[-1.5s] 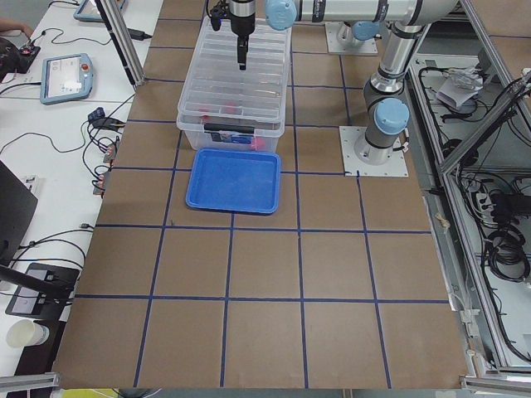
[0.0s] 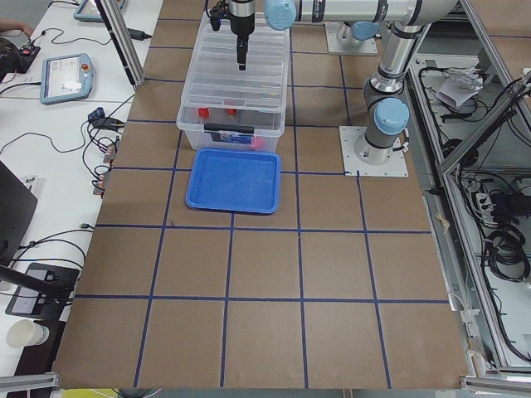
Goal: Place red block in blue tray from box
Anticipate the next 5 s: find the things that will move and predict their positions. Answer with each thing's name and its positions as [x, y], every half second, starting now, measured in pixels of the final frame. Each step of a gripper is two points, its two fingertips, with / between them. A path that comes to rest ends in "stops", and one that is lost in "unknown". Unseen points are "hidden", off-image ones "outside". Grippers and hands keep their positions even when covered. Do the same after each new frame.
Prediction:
clear plastic box lid: [240, 59] [243, 42] stops
robot's left gripper: [242, 71]/[244, 54] [241, 68]/[243, 51] [236, 79]/[238, 63] [226, 101]/[227, 85] [230, 111]/[229, 95] [231, 119]/[229, 103] [234, 124]/[232, 108] [235, 128]/[234, 112] [239, 134]/[238, 118] [236, 139]/[237, 123] [237, 137]/[237, 128]
robot's right gripper: [243, 12]/outside [245, 1]/outside outside outside outside stops

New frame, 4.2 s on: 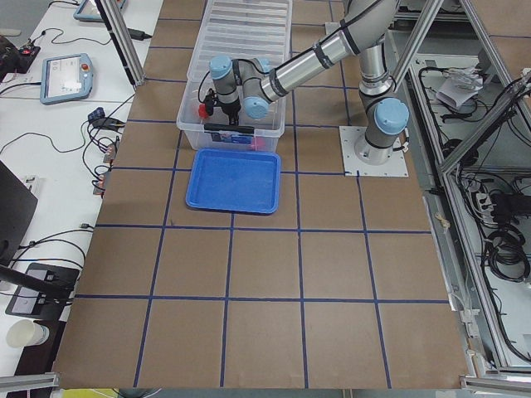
clear plastic box lid: [243, 41] [243, 41] [243, 41] [243, 41] [243, 41] [243, 41] [243, 41] [243, 41] [243, 41] [242, 48] [240, 58]
red block: hidden hidden hidden hidden [218, 114] [221, 153] [224, 174] [227, 179] [231, 183] stops
robot's left gripper: [238, 136]/[237, 121] [237, 139]/[237, 125] [235, 134]/[235, 128] [228, 112]/[228, 106] [226, 122]/[226, 116] [229, 164]/[230, 157] [232, 183]/[232, 175] [230, 180]/[231, 168] [224, 141]/[226, 121] [226, 89]/[229, 72] [243, 73]/[246, 57]
robot's right gripper: outside outside outside outside outside outside outside outside outside [254, 3]/outside [252, 9]/outside

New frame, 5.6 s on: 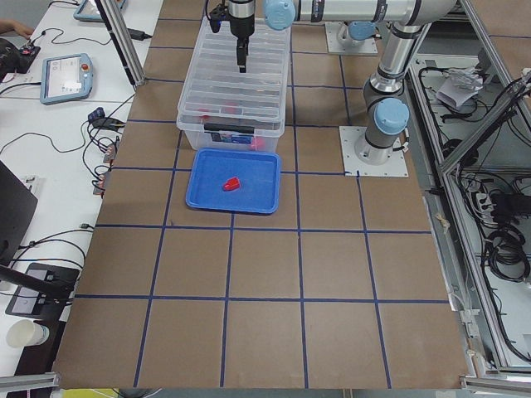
robot's right gripper: [250, 20]/[248, 11] [248, 13]/[246, 3] outside stops

